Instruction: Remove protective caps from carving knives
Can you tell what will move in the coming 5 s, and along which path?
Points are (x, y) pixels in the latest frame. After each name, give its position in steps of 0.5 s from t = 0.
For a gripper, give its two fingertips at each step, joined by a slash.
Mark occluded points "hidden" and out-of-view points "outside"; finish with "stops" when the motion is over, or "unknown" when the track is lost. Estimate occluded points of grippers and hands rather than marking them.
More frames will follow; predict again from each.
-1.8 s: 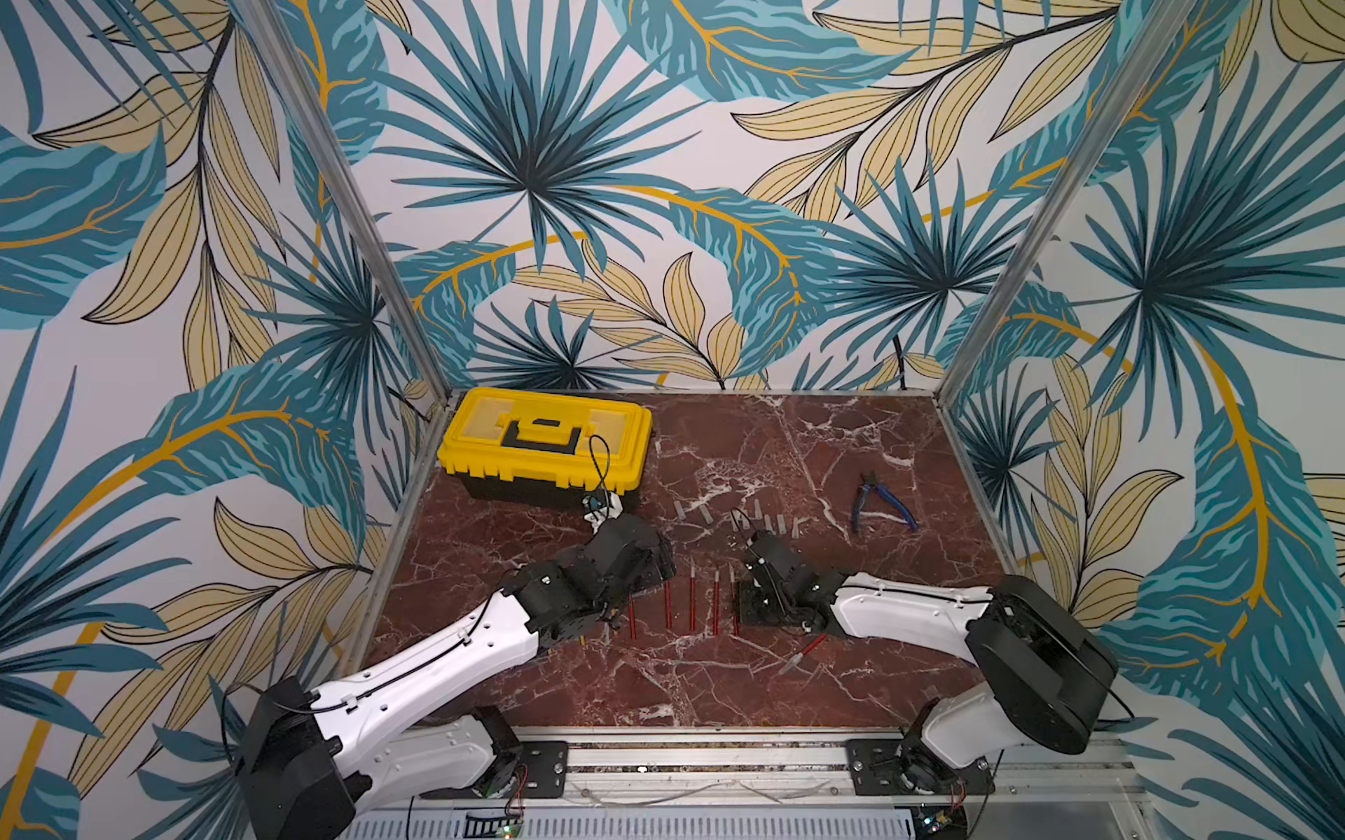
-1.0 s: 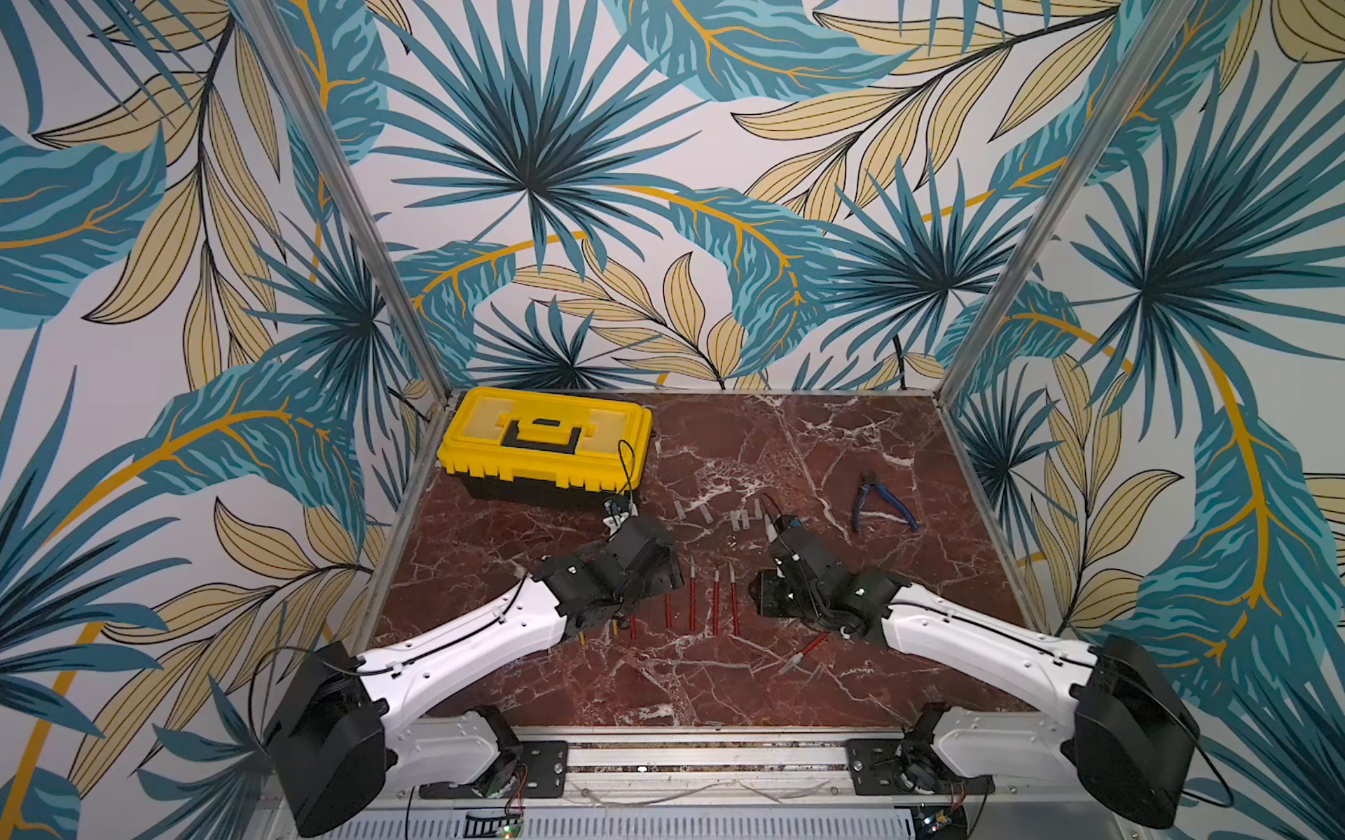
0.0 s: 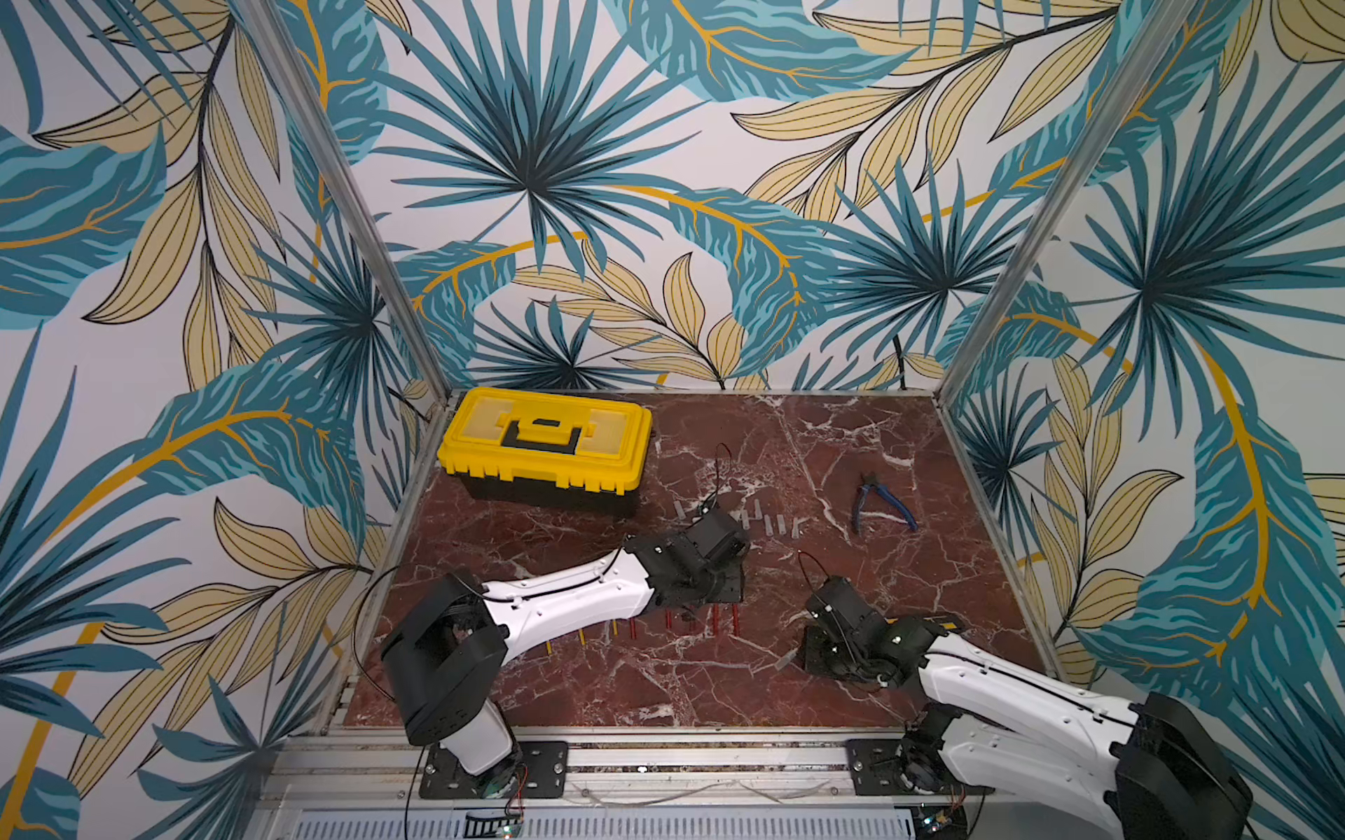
red carving knife: (813, 643) (811, 639) (812, 624) (814, 611) (815, 608) (814, 610) (804, 608) (795, 595) (776, 604) stops
left gripper: (723, 603)/(742, 601) (726, 606)/(744, 604) (742, 629)/(759, 628) (770, 670)/(789, 670) (775, 666)/(794, 665) (765, 647)/(784, 646) (763, 627)/(782, 623) (766, 597)/(785, 590) (763, 589)/(782, 583) stops
right gripper: (801, 661)/(811, 640) (799, 647)/(805, 635) (800, 612)/(805, 602) (806, 578)/(810, 569) (810, 577)/(814, 568) (808, 584)/(812, 576) (809, 589)/(813, 581) (806, 590)/(811, 582) (788, 597)/(793, 589) (781, 600)/(787, 589) (788, 601)/(797, 583)

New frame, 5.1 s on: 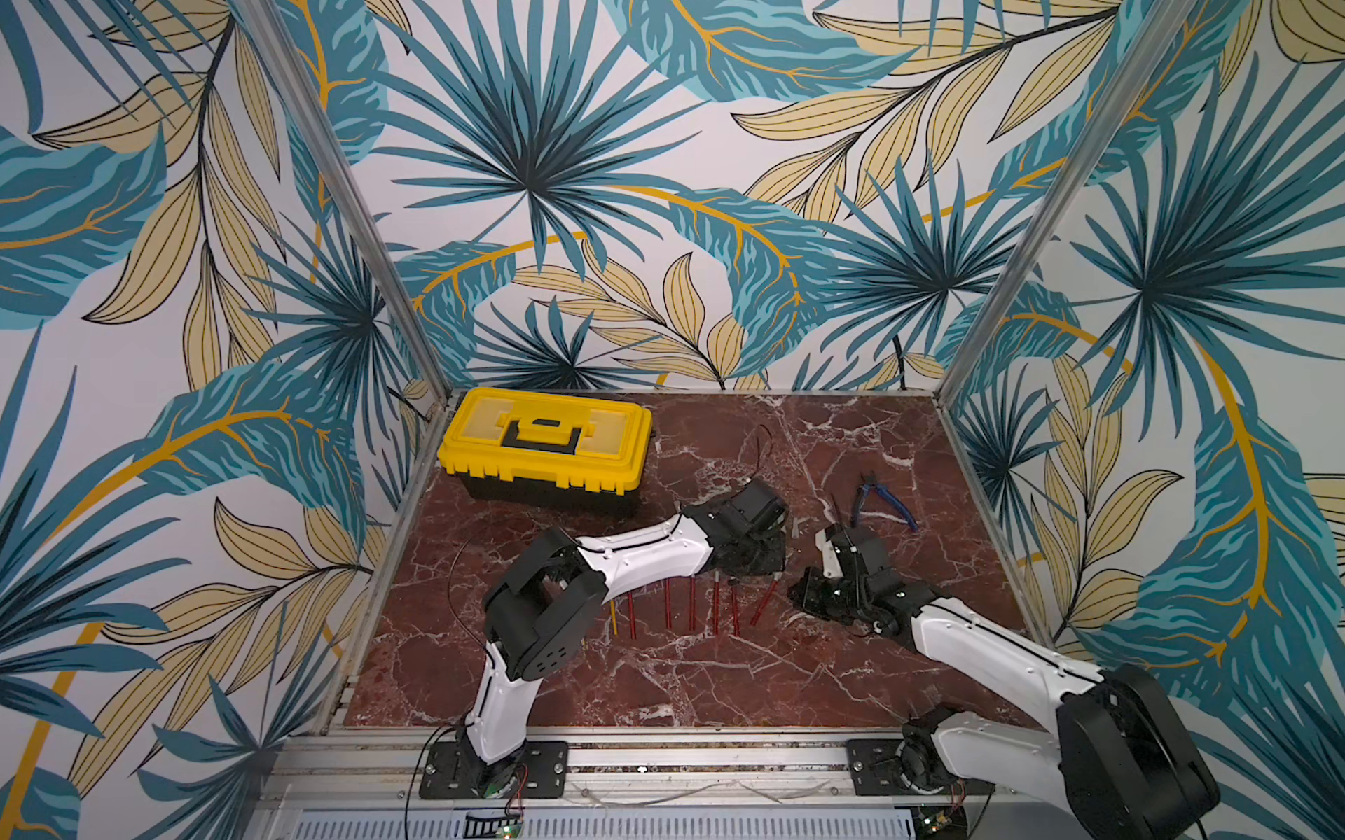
left gripper: (763, 577)/(784, 571) (763, 603)/(784, 601) (759, 613)/(778, 615) (765, 609)/(780, 612) (773, 602)/(785, 606) (779, 598)/(789, 602) (782, 597)/(790, 601) (783, 597)/(791, 601) (784, 598)/(792, 603) (784, 601)/(792, 605) (779, 618)/(787, 622)
right gripper: (790, 601)/(799, 582) (822, 603)/(828, 584) (822, 603)/(828, 584) (820, 603)/(827, 584) (815, 600)/(821, 583) (809, 585)/(815, 569) (805, 564)/(812, 547) (806, 554)/(811, 542) (807, 546)/(811, 538) (805, 529)/(809, 521) (813, 512)/(818, 503)

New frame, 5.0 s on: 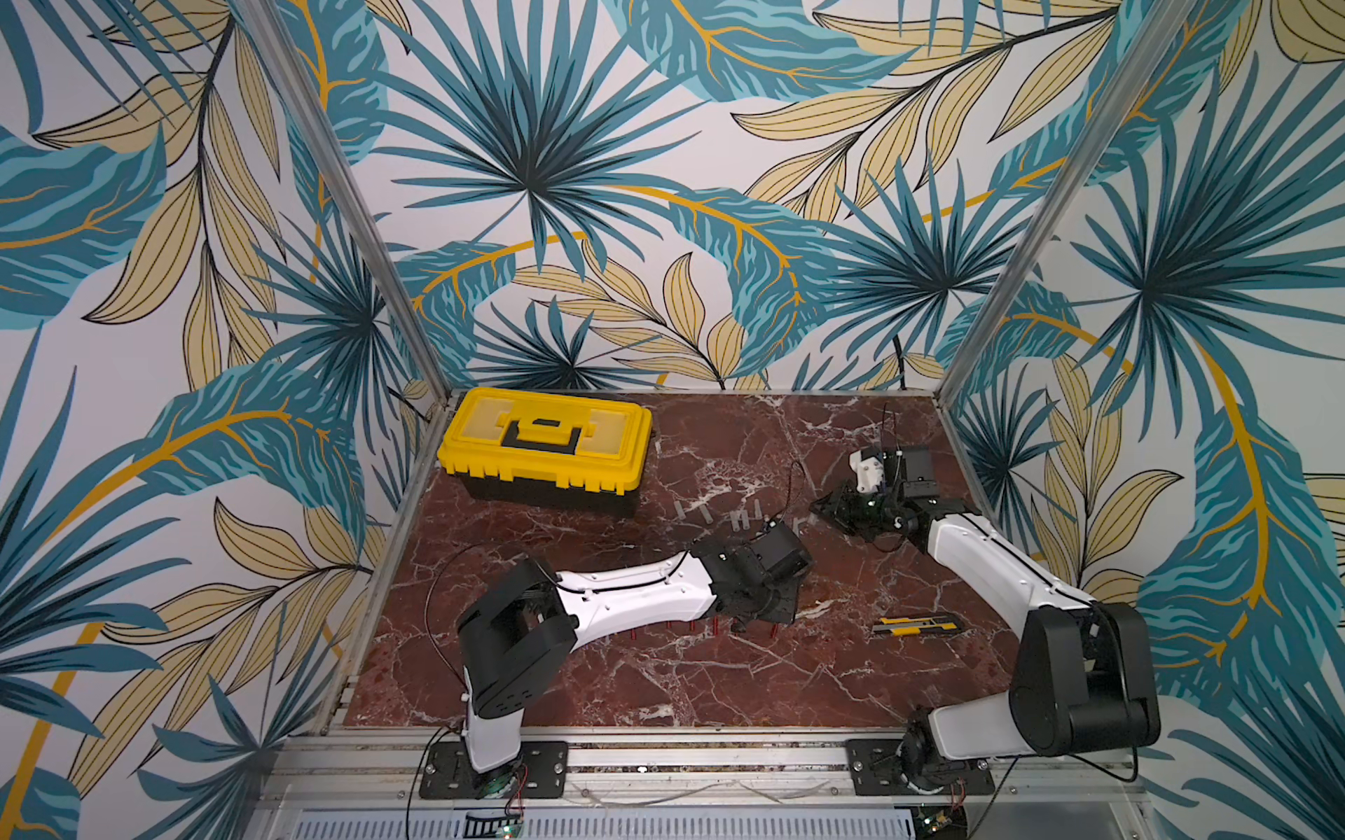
left gripper: (780, 617)/(788, 622) (767, 619)/(776, 624) (765, 622)/(773, 626) (765, 622)/(773, 626) (763, 625)/(772, 627) (757, 627)/(767, 629) (756, 624)/(767, 625) (758, 619)/(770, 619) (760, 610)/(776, 609) (762, 596)/(782, 592) (684, 586)/(707, 579)
right gripper: (813, 510)/(817, 502) (815, 529)/(820, 521) (807, 529)/(811, 521) (805, 529)/(811, 517) (817, 528)/(823, 512) (828, 532)/(834, 515) (829, 543)/(835, 526) (827, 555)/(833, 538) stops

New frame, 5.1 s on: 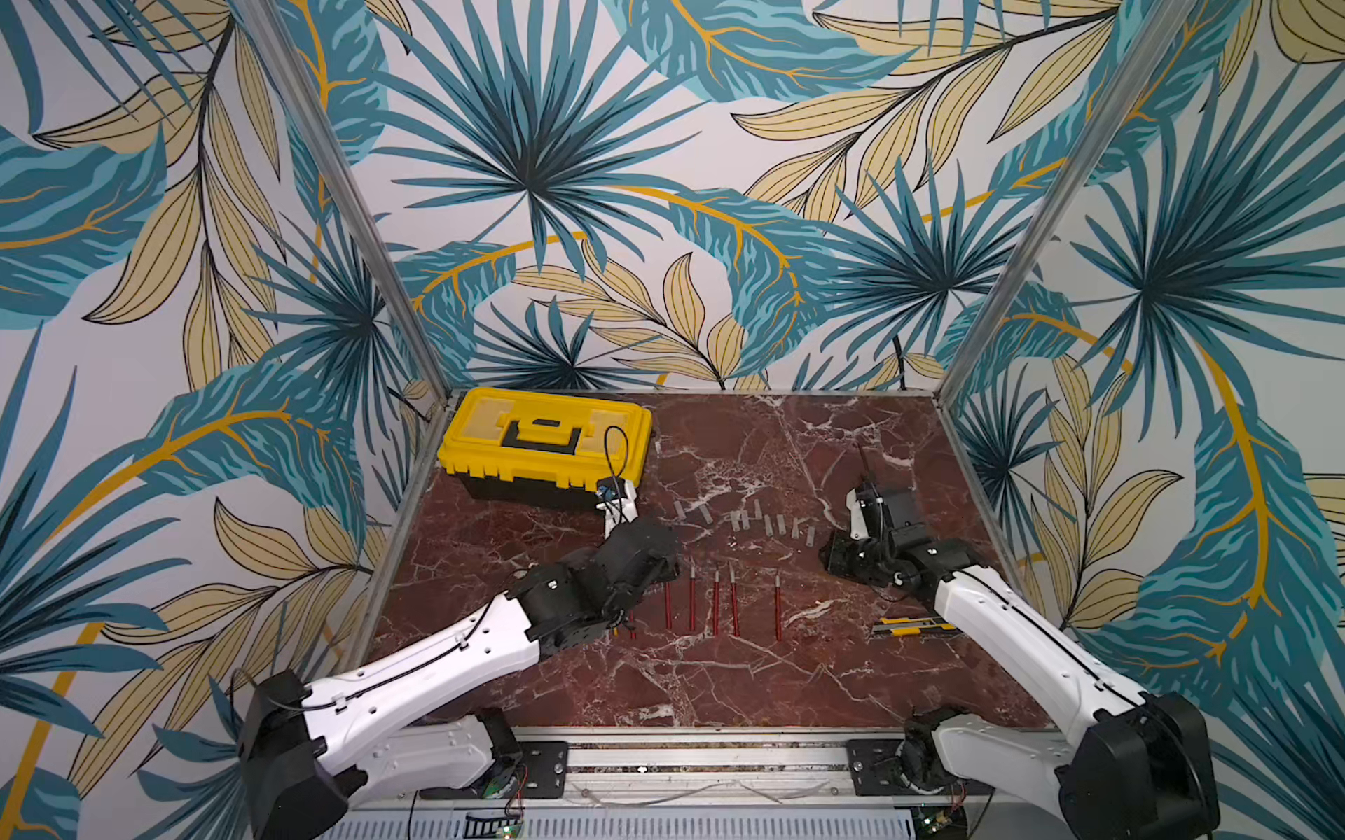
left gripper: (656, 584)/(679, 575) (612, 576)/(646, 568) (570, 574)/(615, 560) (527, 576)/(586, 551) (485, 577)/(557, 542) (459, 580)/(543, 526) (435, 549)/(511, 490) (370, 485)/(432, 407) (322, 370)/(378, 292) (404, 409)/(501, 376) (437, 496)/(529, 471)
right gripper: (822, 565)/(828, 544) (793, 583)/(799, 557) (781, 587)/(787, 557) (781, 582)/(785, 547) (780, 577)/(784, 538) (808, 570)/(811, 528) (815, 568)/(820, 527) (815, 567)/(820, 527) (815, 567)/(820, 527) (815, 559)/(826, 520) (824, 562)/(858, 520)

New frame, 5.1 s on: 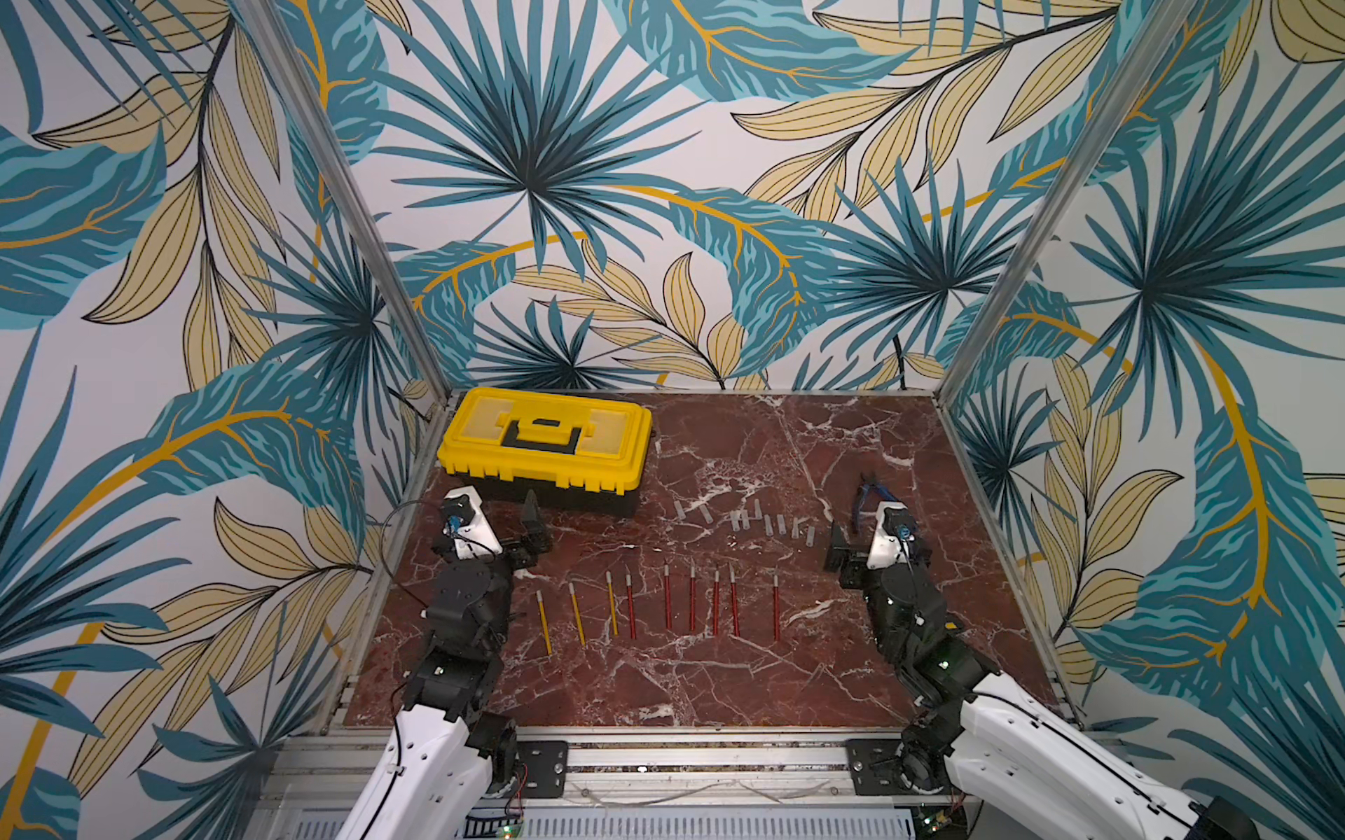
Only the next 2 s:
left gripper: (441, 514)/(532, 491) (460, 524)/(546, 510) (472, 529)/(555, 521) (467, 525)/(549, 517) (465, 519)/(547, 511)
right gripper: (826, 563)/(866, 521) (829, 548)/(896, 527) (839, 538)/(924, 533) (857, 527)/(942, 532) (859, 517)/(940, 525)

